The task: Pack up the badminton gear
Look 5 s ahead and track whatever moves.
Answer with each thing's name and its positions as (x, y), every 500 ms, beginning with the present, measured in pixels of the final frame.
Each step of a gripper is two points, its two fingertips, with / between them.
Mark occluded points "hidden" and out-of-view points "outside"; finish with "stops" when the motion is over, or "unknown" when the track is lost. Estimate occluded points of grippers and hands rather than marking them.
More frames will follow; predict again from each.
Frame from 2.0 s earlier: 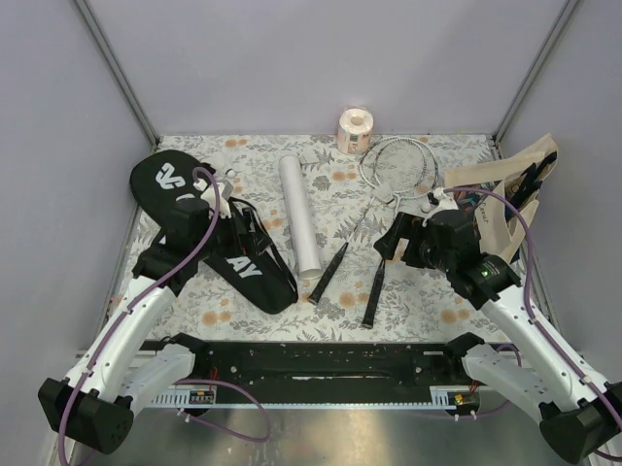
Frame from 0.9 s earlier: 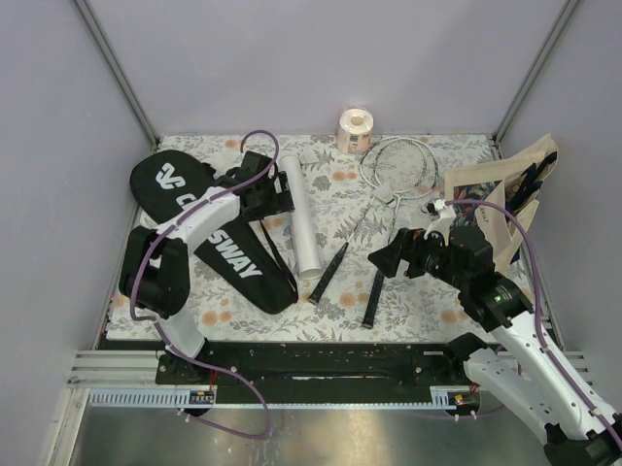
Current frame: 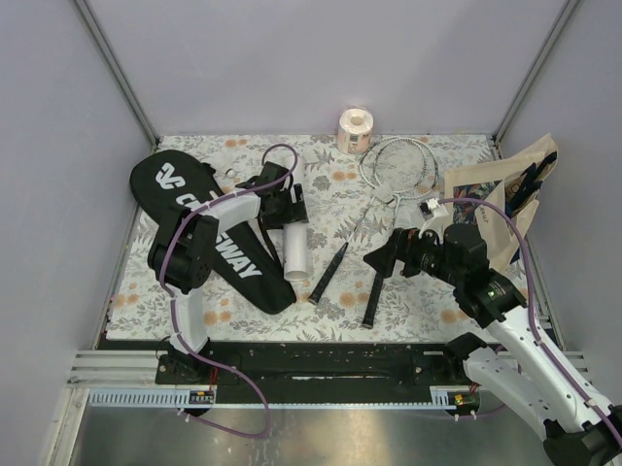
white shuttlecock tube: (295, 218) (290, 212) (268, 219) (250, 224) (239, 227) (222, 230) (205, 231) (202, 234) (199, 237) (196, 238) (193, 239)
clear tube lid: (296, 277) (294, 272) (300, 268) (303, 257) (304, 248) (321, 240) (351, 242) stops
robot's left gripper: (283, 226)/(306, 220) (282, 218)/(302, 212) (266, 220)/(280, 203) (254, 232)/(257, 210) (247, 236)/(248, 213) (229, 242)/(231, 219) (210, 242)/(212, 218) (204, 244)/(207, 220) (207, 248)/(210, 224) (204, 251)/(208, 226) (201, 252)/(206, 228)
robot's right gripper: (365, 257)/(388, 252) (364, 256)/(386, 252) (338, 246)/(355, 238) (304, 257)/(316, 248) (310, 245)/(310, 245) (329, 236)/(329, 236) (366, 256)/(366, 256) (363, 263)/(369, 264) (381, 219)/(398, 220) (409, 196)/(426, 196) (388, 168)/(403, 174)

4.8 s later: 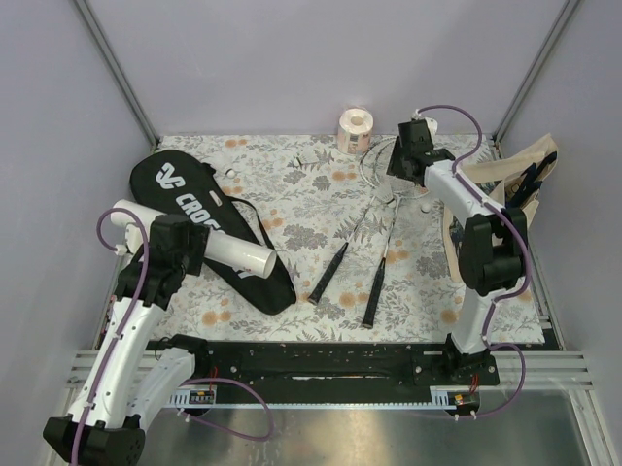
white shuttlecock tube: (193, 239) (193, 239) (194, 239) (216, 245) (230, 242) (238, 240) (236, 240) (235, 240) (233, 240) (229, 240) (224, 244)
white shuttlecock: (384, 194) (384, 194) (384, 194) (374, 204) (339, 222) (311, 239) (298, 243) (288, 245) (285, 247) (283, 251) (279, 261)
robot's left gripper: (201, 251)/(206, 227) (200, 252)/(206, 228) (201, 252)/(206, 228) (226, 256)/(228, 231) (252, 254)/(252, 229) (257, 252)/(257, 227) (259, 255)/(259, 230) (258, 253)/(257, 228) (257, 253)/(256, 228) (245, 250)/(243, 225) (235, 255)/(237, 231)
robot's right gripper: (394, 172)/(410, 176) (382, 183)/(394, 188) (394, 188)/(394, 188) (379, 195)/(379, 195) (339, 199)/(339, 199) (320, 224)/(320, 224) (296, 239)/(297, 236) (298, 241)/(309, 222) (290, 241)/(302, 225) (299, 241)/(321, 222) (383, 186)/(410, 184)

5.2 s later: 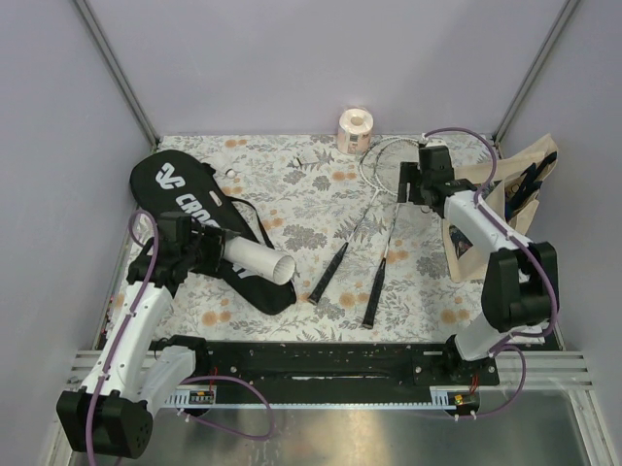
white shuttlecock: (428, 202) (428, 202) (422, 203) (412, 204) (417, 206) (417, 206) (417, 205) (419, 204) (376, 224) hidden hidden
robot's right gripper: (403, 196)/(429, 196) (408, 201)/(434, 203) (399, 205)/(421, 208) (387, 200)/(406, 204) (368, 198)/(386, 201) (393, 195)/(418, 199) (406, 209)/(422, 211) (414, 205)/(423, 206) (367, 228)/(373, 230) (373, 216)/(393, 214) (359, 234)/(376, 224)

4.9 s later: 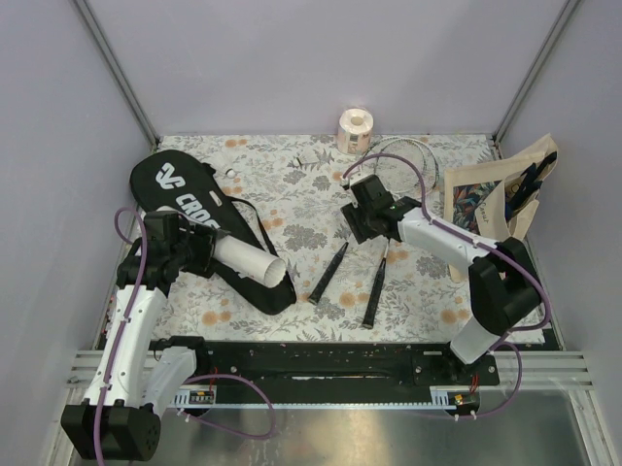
white shuttlecock: hidden hidden hidden hidden (296, 250) (298, 251) (304, 250) (287, 265) (280, 263) (277, 255) (277, 256)
robot's right gripper: (359, 234)/(376, 225) (360, 241)/(372, 232) (375, 225)/(375, 225) (358, 227)/(358, 227) (311, 253)/(311, 253) (299, 255)/(299, 255) (316, 254)/(316, 254) (296, 271)/(296, 271) (279, 256)/(279, 256) (273, 254)/(277, 252) (287, 254)/(300, 246)

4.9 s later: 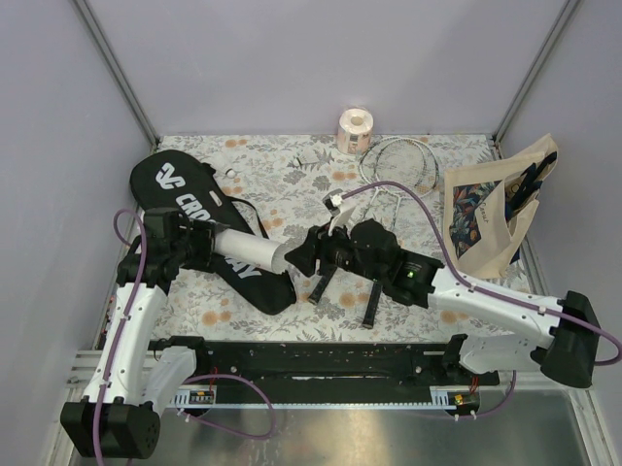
white shuttlecock tube: (221, 242) (222, 242) (224, 241) (243, 241) (267, 247) (279, 252) (282, 253) (304, 240) (335, 233) (362, 228) (368, 226)
white shuttlecock: (277, 256) (278, 256) (280, 256) (280, 264) (280, 283) (276, 288) (269, 278) (301, 236) (331, 212) (358, 192) (365, 189)
robot's left gripper: (225, 252)/(226, 227) (228, 252)/(229, 227) (233, 252)/(233, 227) (246, 251)/(247, 226) (271, 256)/(278, 232) (287, 259)/(296, 234) (289, 262)/(301, 233) (273, 229)/(293, 204) (220, 178)/(248, 169) (199, 160)/(223, 152) (216, 158)/(234, 150)
robot's right gripper: (285, 255)/(299, 248) (278, 252)/(292, 244) (270, 253)/(290, 237) (301, 281)/(314, 242) (283, 286)/(286, 246) (272, 280)/(273, 245) (270, 273)/(274, 241) (294, 250)/(308, 220) (324, 224)/(346, 203) (346, 223)/(370, 202) (350, 222)/(374, 200)

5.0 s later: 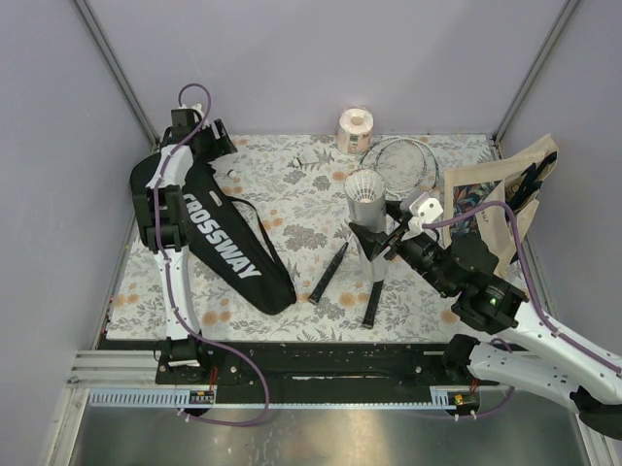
white shuttlecock tube: (368, 226) (374, 229) (378, 241) (378, 259) (374, 268) (368, 271) (369, 269) (370, 267) (371, 265) (376, 264) (384, 264)
white shuttlecock: (365, 189) (368, 193) (357, 206) (342, 220) (333, 225) (328, 227) hidden hidden hidden hidden hidden
white shuttlecock: (224, 167) (227, 166) (238, 158) (281, 182) (307, 210) (324, 218) (328, 218) (333, 218) (337, 218) (349, 220) (364, 223)
robot's left gripper: (216, 157)/(234, 150) (233, 164)/(233, 164) (229, 138)/(229, 138) (286, 171)/(286, 171) (307, 194)/(307, 194) (328, 210)/(328, 210) (336, 221)/(336, 221) (321, 213)/(333, 220) (290, 185)/(311, 187) (257, 165)/(275, 155) (281, 142)/(294, 130)
robot's right gripper: (350, 222)/(374, 200) (359, 224)/(383, 203) (351, 238)/(371, 215) (351, 256)/(369, 233) (344, 261)/(362, 239) (337, 258)/(355, 236) (337, 260)/(354, 238) (341, 261)/(357, 239) (342, 259)/(359, 237) (356, 252)/(375, 230) (371, 257)/(390, 234)

